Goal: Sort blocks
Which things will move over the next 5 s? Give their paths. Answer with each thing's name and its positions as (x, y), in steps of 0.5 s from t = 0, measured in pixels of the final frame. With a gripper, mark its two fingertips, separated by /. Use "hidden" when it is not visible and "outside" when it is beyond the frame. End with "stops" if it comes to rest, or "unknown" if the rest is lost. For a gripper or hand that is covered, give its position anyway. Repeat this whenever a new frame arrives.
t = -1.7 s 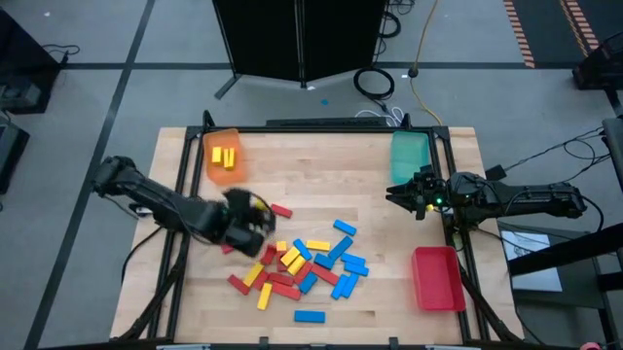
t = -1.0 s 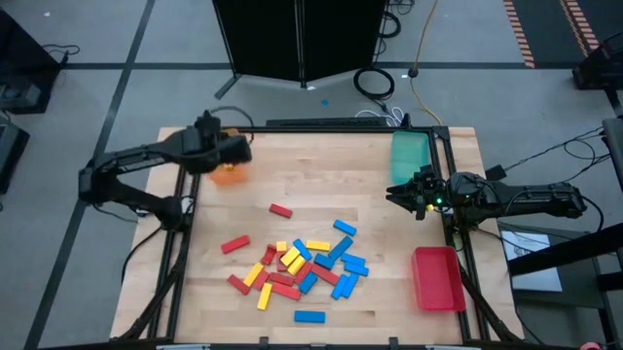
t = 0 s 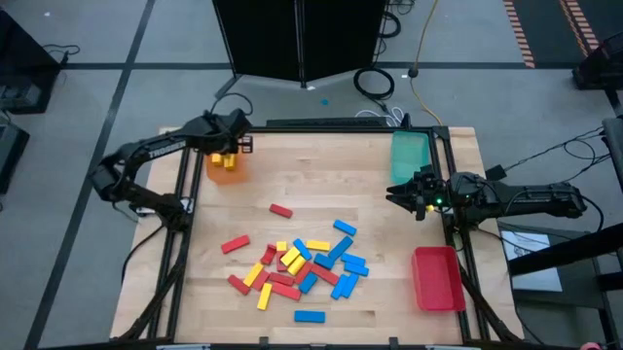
robot's left gripper: (225, 146)/(230, 146) (228, 158)/(232, 158) (225, 158)/(231, 158) (224, 156)/(232, 156) (227, 141)/(238, 142) (252, 146)/(261, 150) (299, 188)/(304, 199) (319, 208)/(320, 220) (317, 229)/(316, 240) (316, 236)/(315, 248) (316, 239)/(314, 250)

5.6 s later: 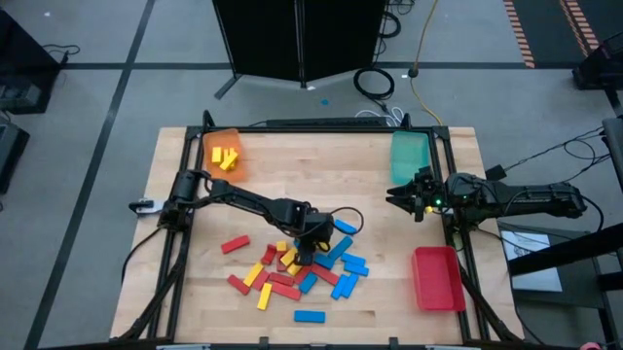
yellow block: (317, 245) (317, 244) (317, 206) (275, 144) (246, 136) (233, 140) (232, 147) (233, 149) (234, 149) hidden hidden
robot's left gripper: (315, 241)/(314, 248) (314, 240)/(313, 245) (316, 199)/(317, 204) (276, 137)/(280, 140) (236, 117)/(241, 118) (226, 138)/(231, 138) (231, 150)/(236, 149) (231, 147)/(235, 146) (228, 148)/(238, 147) (240, 136)/(251, 137) (267, 176)/(273, 183)

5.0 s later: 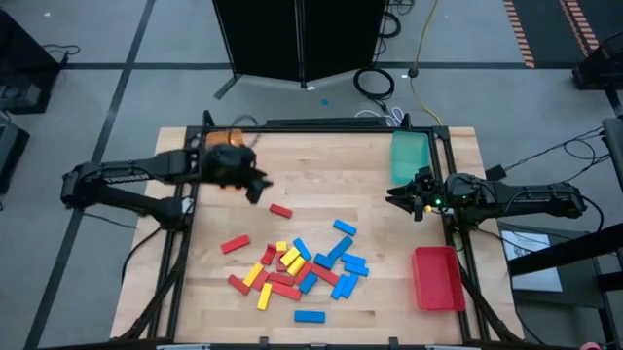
robot's left gripper: (267, 176)/(273, 183) (285, 223)/(289, 234) (280, 221)/(283, 233) (289, 238)/(290, 250) (291, 246)/(292, 258) (290, 248)/(293, 260) (288, 250)/(292, 261) (288, 246)/(293, 256) (291, 255)/(297, 265) (293, 258)/(297, 263) (296, 244)/(300, 250)

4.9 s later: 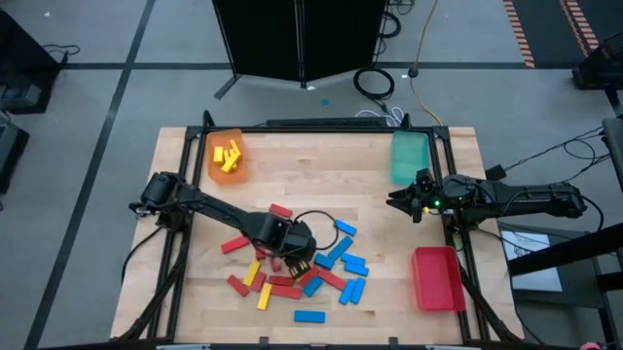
yellow block: hidden hidden hidden hidden hidden (231, 142) (230, 146) (229, 151) (228, 156) (228, 161) (228, 164)
robot's left gripper: (294, 249)/(298, 255) (294, 195)/(299, 201) (252, 133)/(259, 137) (229, 105)/(237, 107) (229, 121)/(236, 122) (233, 139)/(240, 140) (231, 143)/(237, 143) (231, 145)/(237, 144) (226, 147)/(237, 146) (222, 130)/(235, 130) (244, 154)/(253, 161)

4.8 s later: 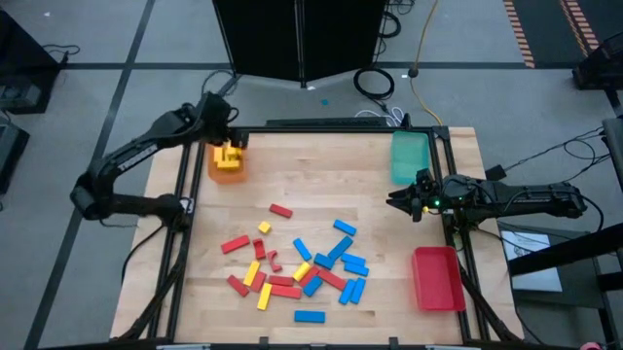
robot's left gripper: (231, 136)/(243, 139) (257, 176)/(261, 188) (270, 209)/(266, 224) (272, 215)/(267, 229) (269, 219)/(264, 232) (270, 219)/(265, 233) (265, 222)/(260, 235) (268, 222)/(263, 235) (263, 229)/(261, 236) (273, 211)/(275, 218) (243, 155)/(249, 159)

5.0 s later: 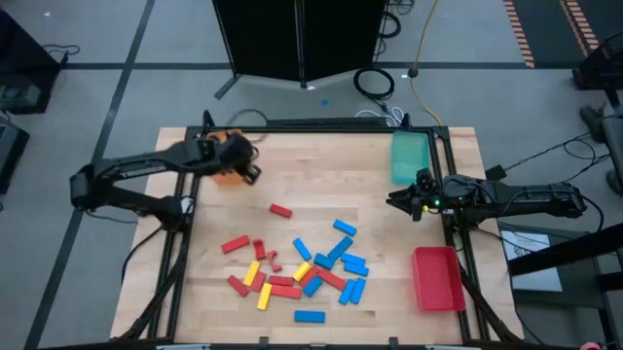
robot's left gripper: (243, 155)/(249, 159) (214, 137)/(221, 138) (213, 143)/(220, 142) (211, 146)/(220, 145) (241, 150)/(251, 152) (281, 199)/(284, 208) (298, 216)/(303, 225) (306, 237)/(313, 245) (295, 264)/(303, 271) (293, 262)/(302, 270) (298, 261)/(308, 270)
robot's right gripper: (385, 201)/(388, 196) (385, 201)/(388, 196) (385, 201)/(388, 196) (385, 201)/(388, 196) (385, 201)/(388, 196) (385, 201)/(388, 196) (385, 201)/(388, 196) (385, 201)/(388, 196) (386, 209)/(388, 204) (388, 214)/(389, 209) (388, 215)/(390, 209)

